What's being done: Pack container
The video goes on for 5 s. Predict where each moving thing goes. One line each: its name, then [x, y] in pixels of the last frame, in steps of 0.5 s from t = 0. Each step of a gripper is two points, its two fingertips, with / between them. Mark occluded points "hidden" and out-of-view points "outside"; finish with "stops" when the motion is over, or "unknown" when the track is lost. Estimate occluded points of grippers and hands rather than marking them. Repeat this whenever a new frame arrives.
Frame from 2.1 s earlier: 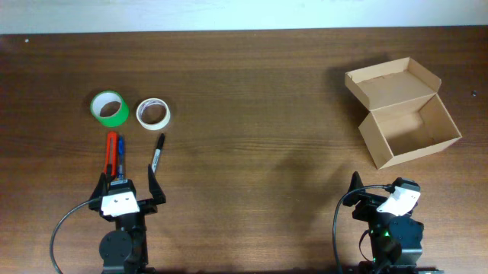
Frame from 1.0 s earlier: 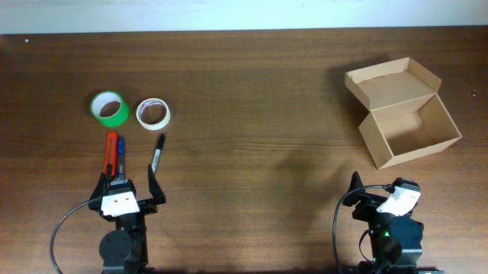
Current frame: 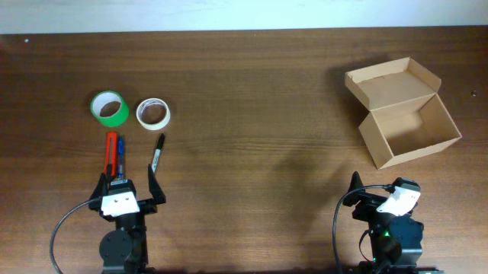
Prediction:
open cardboard box: [403, 113] [403, 113] [403, 113] [403, 113] [403, 113] [403, 113] [403, 113] [403, 113] [368, 98] [309, 73] [251, 48]
robot's left gripper: [105, 174]/[147, 166] [105, 174]/[147, 166] [74, 174]/[118, 157] outside/[22, 76] outside/[23, 52] stops
robot's right gripper: [357, 173]/[393, 183] [357, 173]/[393, 183] [364, 163]/[403, 172] [437, 82]/[482, 101] [456, 55]/outside [441, 111]/[477, 131] [468, 102]/outside [439, 128]/[480, 129] [436, 132]/[441, 133] [438, 96]/[438, 96] [311, 63]/[311, 63]

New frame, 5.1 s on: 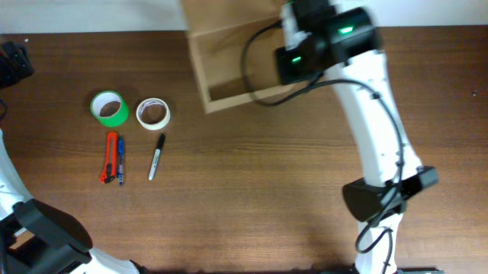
open cardboard box: [239, 43] [223, 69] [227, 90] stops
robot's left gripper: outside/[23, 51] outside/[23, 51] outside/[23, 51] outside/[23, 51] outside/[23, 51] outside/[23, 51] outside/[24, 47] [53, 42]/[82, 37] [48, 70]/[89, 57] [68, 112]/[84, 104] [79, 129]/[101, 118]
robot's right gripper: [288, 71]/[288, 71] [268, 98]/[268, 98] [268, 106]/[269, 106] [267, 107]/[269, 107] [260, 110]/[274, 106] [276, 57]/[299, 51] [481, 43]/outside [471, 98]/outside [449, 120]/[483, 146] stops

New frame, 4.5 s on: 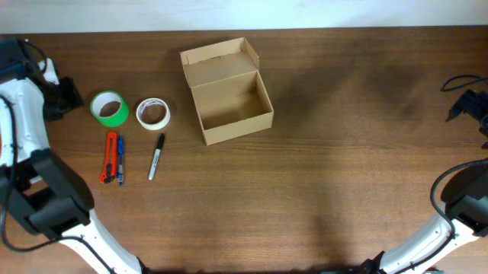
green tape roll: [110, 109] [110, 109] [110, 109] [109, 109] [109, 110] [109, 112] [105, 65] [189, 55] [233, 72] [235, 88] [242, 89]
robot's left gripper: [68, 112]/[84, 104] [79, 129]/[101, 118] [65, 105]/[91, 95] [78, 116]/[102, 108] [88, 124]/[106, 117] [97, 119]/[98, 118] [86, 73]/[87, 73] [184, 37]/[185, 37] [223, 69]/[224, 69] [225, 80]/[226, 80] [236, 76]/[236, 76]

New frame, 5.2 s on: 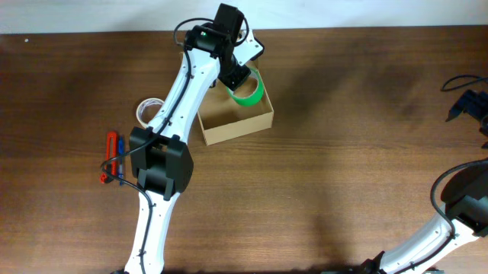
green tape roll: [246, 88] [245, 92] [244, 97] stops
white masking tape roll: [153, 113] [153, 113] [153, 113] [153, 113] [153, 113] [153, 113] [153, 113] [153, 113] [153, 113] [156, 110] [164, 37]
robot's left gripper: [236, 76]/[237, 77] [235, 85]/[236, 85] [234, 89]/[235, 90] [230, 83]/[236, 89] [209, 42]/[221, 52] [75, 71]/[108, 75] [111, 115]/[127, 112] [134, 111]/[149, 110] [138, 117]/[152, 115] [145, 120]/[146, 120] [137, 14]/[137, 14]

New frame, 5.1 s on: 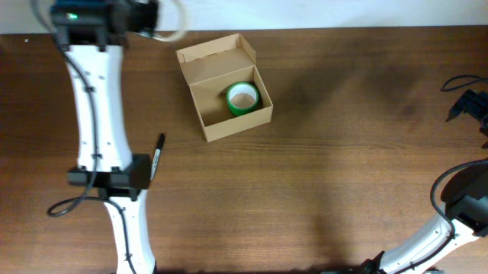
white masking tape roll: [165, 18] [221, 61] [244, 84] [243, 94] stops
robot's left gripper: [157, 13]/[157, 13] [234, 60]/[234, 61] [235, 74]/[235, 74] [236, 83]/[236, 84] [237, 80]/[237, 80] [232, 81]/[239, 87] [217, 52]/[228, 63] [49, 25]/[98, 37] [65, 146]/[94, 140] [94, 157]/[119, 154] [97, 165]/[121, 161]

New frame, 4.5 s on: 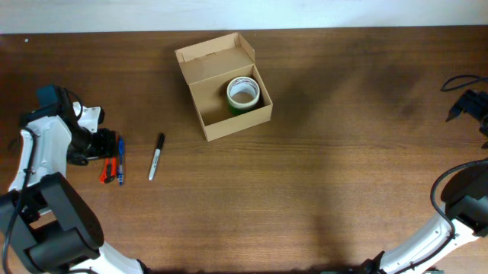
orange utility knife: [110, 157] [110, 157] [110, 157] [108, 158] [96, 146] [111, 89] [174, 25] [215, 69] [230, 97] [234, 106] [237, 109]
robot's left gripper: [94, 157]/[119, 154] [97, 165]/[121, 161] [97, 165]/[120, 161] [102, 166]/[115, 164] [107, 167]/[109, 166] [79, 66]/[82, 66] [202, 30]/[205, 33] [231, 79]/[232, 82] [227, 100]/[229, 103] [233, 106]/[234, 109] [234, 109]/[236, 112]

